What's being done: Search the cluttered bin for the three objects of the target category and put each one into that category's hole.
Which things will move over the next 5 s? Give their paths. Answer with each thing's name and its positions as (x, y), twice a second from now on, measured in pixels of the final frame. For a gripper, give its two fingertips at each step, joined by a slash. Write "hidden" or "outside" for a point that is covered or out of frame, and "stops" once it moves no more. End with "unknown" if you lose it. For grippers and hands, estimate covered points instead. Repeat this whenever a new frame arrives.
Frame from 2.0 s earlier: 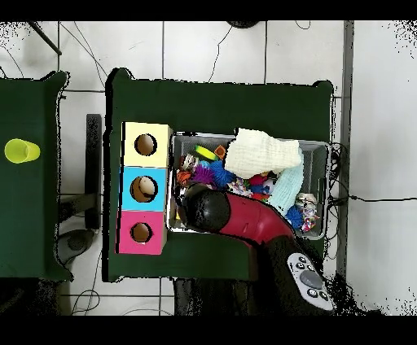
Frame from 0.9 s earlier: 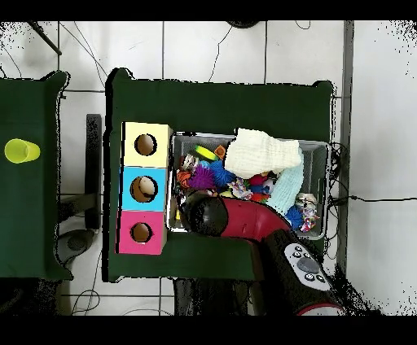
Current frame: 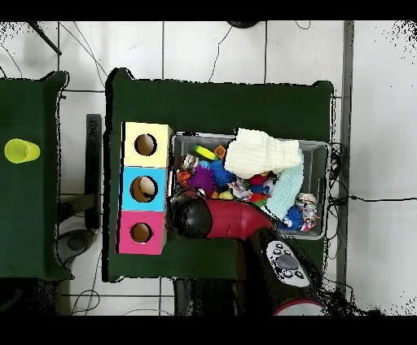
gripper: (181, 197)/(193, 192) (178, 194)/(190, 189) (185, 190)/(196, 186) (186, 189)/(198, 185) (187, 189)/(199, 185) (190, 189)/(202, 185) (188, 189)/(200, 185) (192, 187)/(204, 183) (189, 188)/(201, 184) (179, 191)/(190, 187) (178, 192)/(189, 187)

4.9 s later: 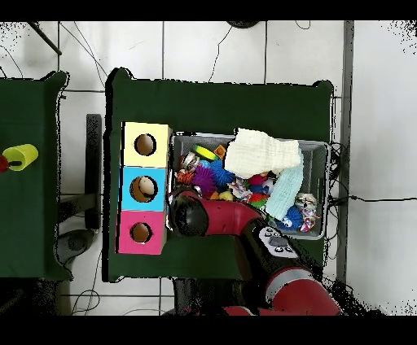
yellow plastic cup: (20, 157) (20, 158) (20, 158) (19, 158) (17, 157) (6, 163) hidden hidden hidden hidden hidden
crumpled paper ball: (190, 161) (190, 160) (190, 157) (192, 152) (192, 152) (192, 152) (192, 152) (192, 152) (192, 152) (192, 152) hidden
orange striped tiger toy: (185, 177) (185, 175) (184, 172) (185, 168) (185, 168) (185, 169) (185, 170) (187, 171) (187, 171) (187, 171) hidden
gripper: (178, 192)/(189, 187) (178, 190)/(188, 185) (178, 187)/(189, 182) (180, 169)/(192, 165) (185, 159)/(197, 157) (187, 158)/(200, 157) (200, 167)/(213, 170) (219, 176)/(229, 184) (219, 179)/(228, 188) (203, 174)/(212, 183) (209, 154)/(217, 165)

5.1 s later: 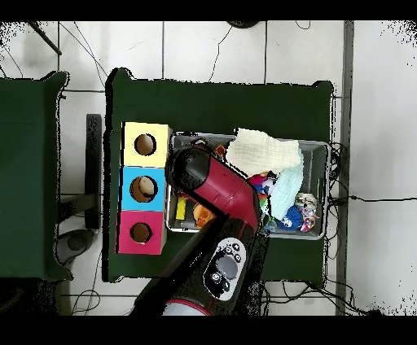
gripper: (210, 150)/(218, 161) (214, 138)/(222, 149) (222, 126)/(227, 138) (214, 129)/(219, 141) (194, 139)/(200, 151) (179, 148)/(184, 161) (191, 149)/(195, 162) (195, 152)/(200, 164) (201, 155)/(205, 167) stops

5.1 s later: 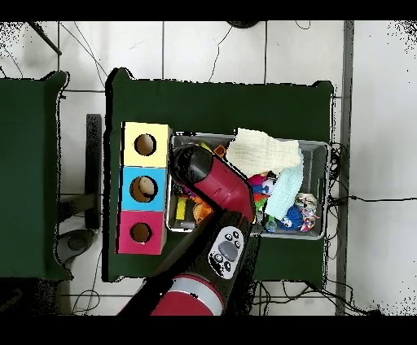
purple spiky ball: (194, 184) (194, 184) hidden hidden (199, 177) (199, 176) (199, 174) stops
gripper: (203, 156)/(207, 168) (203, 158)/(207, 170) (198, 168)/(202, 180) (197, 172)/(201, 184) (197, 173)/(200, 185) (193, 168)/(195, 181) (195, 169)/(196, 181) (196, 168)/(197, 181) (192, 165)/(192, 177) (187, 163)/(188, 176) (187, 163)/(187, 176)

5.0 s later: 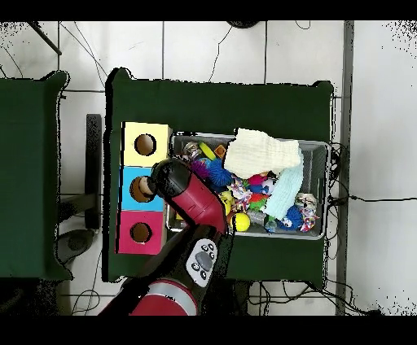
purple spiky ball: (199, 171) (199, 172) (199, 173) (199, 173) (201, 174) (204, 176) (205, 177) (206, 178) (206, 178) (205, 178) hidden
gripper: (187, 163)/(187, 176) (190, 163)/(190, 175) (192, 166)/(192, 178) (192, 166)/(192, 178) (192, 168)/(192, 180) (198, 170)/(200, 182) (204, 172)/(206, 184) (208, 179)/(208, 179) (208, 179)/(208, 179) (207, 181)/(207, 181) (205, 190)/(205, 190)

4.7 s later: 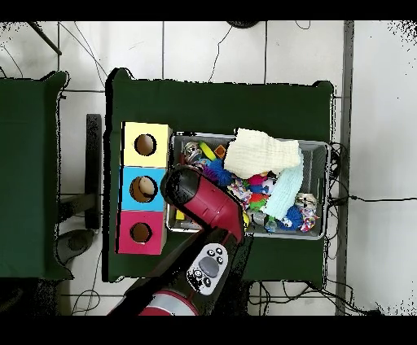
purple spiky ball: (205, 178) hidden (227, 188) (241, 182) (269, 176) (277, 186) (272, 192) stops
gripper: (206, 182)/(206, 182) (207, 192)/(207, 192) (229, 196)/(229, 196) (248, 186)/(248, 186) (273, 181)/(273, 181) (282, 177)/(286, 190) (282, 177)/(287, 191) (265, 169)/(269, 182) (244, 165)/(248, 177) (230, 167)/(233, 179) (220, 166)/(224, 179)

